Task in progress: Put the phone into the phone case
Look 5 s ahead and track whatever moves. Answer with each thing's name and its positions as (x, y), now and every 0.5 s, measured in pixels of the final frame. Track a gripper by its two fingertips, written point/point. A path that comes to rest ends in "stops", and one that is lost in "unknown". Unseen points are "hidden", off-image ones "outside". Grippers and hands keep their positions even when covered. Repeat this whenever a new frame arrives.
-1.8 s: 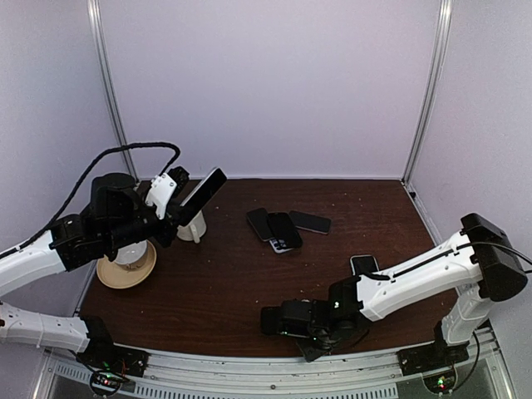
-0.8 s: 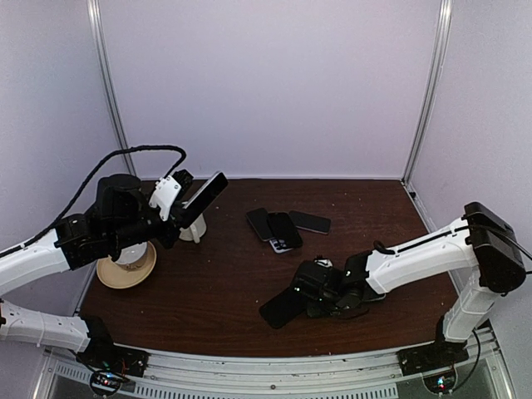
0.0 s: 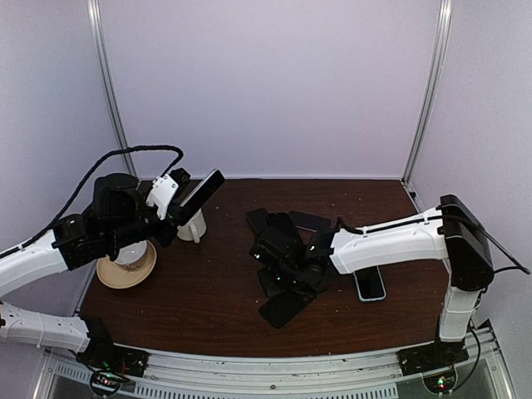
silver-edged phone with black screen: (199, 196) (198, 196) (199, 196) (201, 197) (213, 174) (228, 138) (240, 136) (239, 140) (239, 150) (247, 160) (290, 153)
black phone case: (287, 303) (291, 306) (298, 307) (307, 307) stops
left gripper: (190, 211)/(184, 205) (189, 211)/(183, 205) (190, 211)/(184, 205) (191, 211)/(185, 205) (203, 190)/(198, 186) (217, 162)/(214, 158) (230, 160)/(227, 156) (229, 164)/(225, 160) (229, 171)/(225, 166) (238, 203)/(221, 185) (241, 245)/(219, 222)
right gripper: (270, 297)/(260, 273) (281, 325)/(269, 303) (295, 332)/(281, 309) (310, 319)/(295, 292) (270, 260)/(244, 226) (233, 195)/(213, 150) (225, 186)/(208, 144) (226, 182)/(210, 142) (227, 185)/(212, 150) (231, 195)/(223, 162) (274, 185)/(271, 155)

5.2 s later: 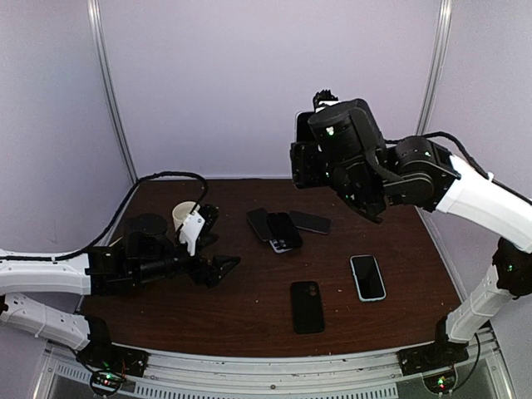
silver-edged phone with black screen: (310, 148) hidden hidden (297, 291) (304, 295) (307, 298) (308, 301) stops
left gripper: (240, 259)/(219, 237) (236, 282)/(218, 264) (245, 305)/(231, 289) (252, 326)/(243, 308) (257, 317)/(247, 299) stops
right gripper: (296, 179)/(293, 149) (281, 244)/(271, 218) (290, 281)/(295, 267) (281, 298)/(313, 297) (286, 305)/(322, 304) (287, 309)/(324, 307) (288, 311)/(325, 310) (288, 311)/(326, 310) (287, 312)/(326, 311) (286, 312)/(330, 311) (284, 315)/(336, 311)

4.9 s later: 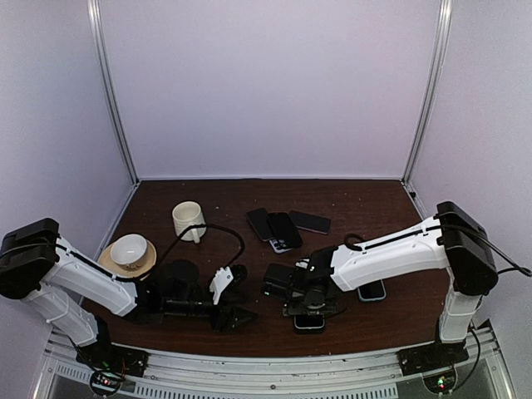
left gripper: (258, 316)/(248, 298) (258, 315)/(247, 298) (254, 309)/(244, 292) (247, 298)/(234, 282) (246, 296)/(234, 281) (252, 294)/(238, 279) (254, 293)/(239, 278) (253, 288)/(237, 271) (252, 285)/(235, 267) (252, 287)/(235, 268) (254, 289)/(239, 271)
right gripper: (283, 313)/(335, 310) (285, 318)/(336, 312) (282, 320)/(330, 314) (285, 332)/(328, 328) (291, 330)/(333, 325) (316, 317)/(345, 313) (309, 324)/(345, 318) (288, 320)/(339, 311) (288, 321)/(341, 314) (288, 322)/(337, 315) (288, 320)/(324, 312)

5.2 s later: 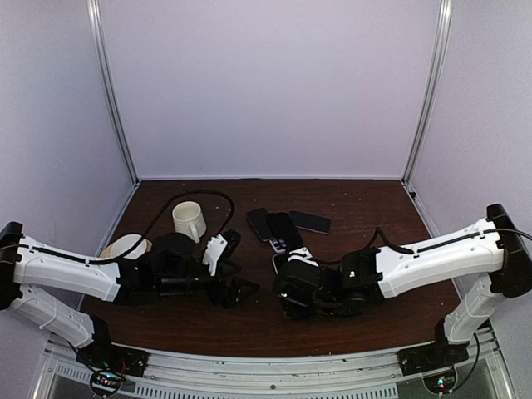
silver-edged phone with black screen: (290, 283) (272, 250) (271, 252) (275, 263) (276, 277) (277, 291) (277, 299) (277, 302) (277, 305) (278, 308) (279, 311)
black phone case: (290, 286) (272, 252) (271, 253) (275, 264) (276, 278) (277, 292) (277, 300) (277, 302) (277, 305) (278, 308) (279, 310)
left gripper: (259, 287)/(242, 268) (257, 263)/(246, 249) (262, 263)/(254, 254) (268, 272)/(262, 266) (270, 284)/(266, 278) (273, 297)/(269, 290) (274, 303)/(271, 296) (274, 303)/(271, 297) (274, 304)/(271, 299) (274, 306)/(272, 301) (276, 308)/(274, 303)
right gripper: (283, 306)/(311, 299) (269, 287)/(294, 276) (270, 289)/(294, 278) (273, 294)/(297, 284) (271, 288)/(296, 284) (268, 283)/(294, 283) (274, 285)/(297, 278) (287, 294)/(305, 270) (291, 300)/(302, 273) (284, 301)/(286, 292) (284, 303)/(285, 296)

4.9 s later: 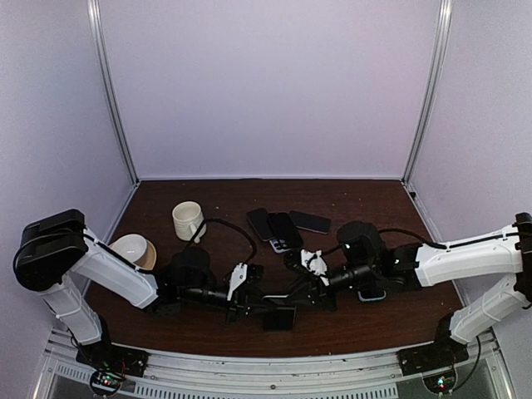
silver-edged phone with black screen: (279, 311) (277, 312) (278, 290) (284, 274) (288, 262) (291, 258) (292, 287) (290, 286) (290, 286) (291, 289) (288, 291)
black phone case: (279, 310) (277, 311) (278, 290) (284, 274) (288, 261) (291, 258) (293, 286) (291, 286) (290, 286) (291, 288) (288, 290)
left gripper: (277, 308)/(274, 303) (273, 307)/(271, 302) (274, 285)/(272, 280) (274, 283)/(271, 279) (275, 279)/(271, 275) (275, 277)/(272, 273) (271, 297)/(269, 293) (269, 297)/(267, 293) (270, 296)/(268, 290) (280, 292)/(275, 275) (283, 291)/(278, 278)
right gripper: (283, 302)/(285, 295) (287, 309)/(288, 301) (292, 298)/(293, 293) (297, 282)/(300, 280) (298, 271)/(301, 269) (298, 262)/(301, 255) (312, 258)/(309, 223) (306, 269)/(301, 232) (298, 277)/(291, 239) (297, 278)/(291, 242) (293, 279)/(290, 252)

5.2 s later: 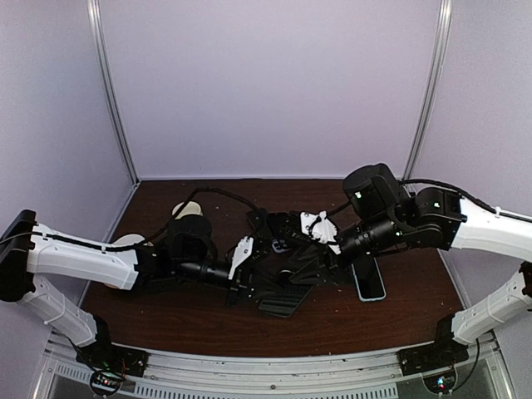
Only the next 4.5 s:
silver-edged phone with black screen: (287, 293) (287, 291) (288, 271) (287, 257) (301, 255) (316, 270) (325, 281) (329, 284) (331, 286) (333, 287)
black phone case: (287, 292) (287, 290) (288, 270) (287, 257) (301, 255) (316, 271) (325, 282) (329, 285) (331, 286) (333, 288)
left gripper: (283, 290)/(279, 282) (283, 288)/(280, 283) (284, 268)/(280, 265) (282, 253)/(278, 254) (269, 248)/(254, 236) (251, 255)/(228, 238) (246, 256)/(222, 240) stops
right gripper: (290, 279)/(290, 259) (279, 278)/(279, 272) (296, 277)/(301, 273) (293, 265)/(298, 263) (305, 259)/(309, 258) (319, 267)/(323, 269) (329, 278)/(333, 280) (334, 287)/(339, 286) (339, 295)/(343, 291) (343, 304)/(348, 296)

